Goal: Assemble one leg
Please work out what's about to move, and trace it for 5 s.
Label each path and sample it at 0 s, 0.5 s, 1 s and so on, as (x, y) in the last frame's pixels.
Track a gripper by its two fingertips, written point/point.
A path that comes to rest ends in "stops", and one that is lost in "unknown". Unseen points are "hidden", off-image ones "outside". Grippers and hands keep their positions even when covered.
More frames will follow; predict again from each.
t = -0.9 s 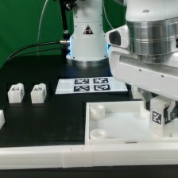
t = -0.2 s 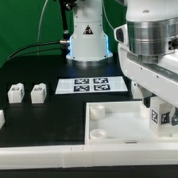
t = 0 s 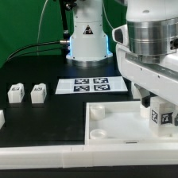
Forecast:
robot gripper: (146, 107)/(176, 126) (144, 112)/(176, 119) (143, 116)/(176, 112) (151, 116)/(175, 110) (154, 116)/(174, 111) (151, 114)/(175, 115) (150, 111)/(173, 118) (152, 110)/(170, 122) (154, 108)/(174, 127) (147, 111)/(176, 122) (142, 115)/(176, 118)

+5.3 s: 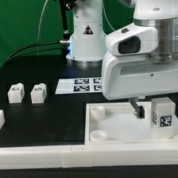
robot gripper: (142, 118)/(176, 115) (145, 117)/(176, 116) (149, 116)/(176, 117) (150, 114)/(175, 119) (152, 111)/(174, 123) (154, 108)/(173, 127) (153, 109)/(174, 126) (149, 112)/(176, 121) (145, 115)/(176, 116) (149, 116)/(176, 115) (150, 115)/(174, 116)

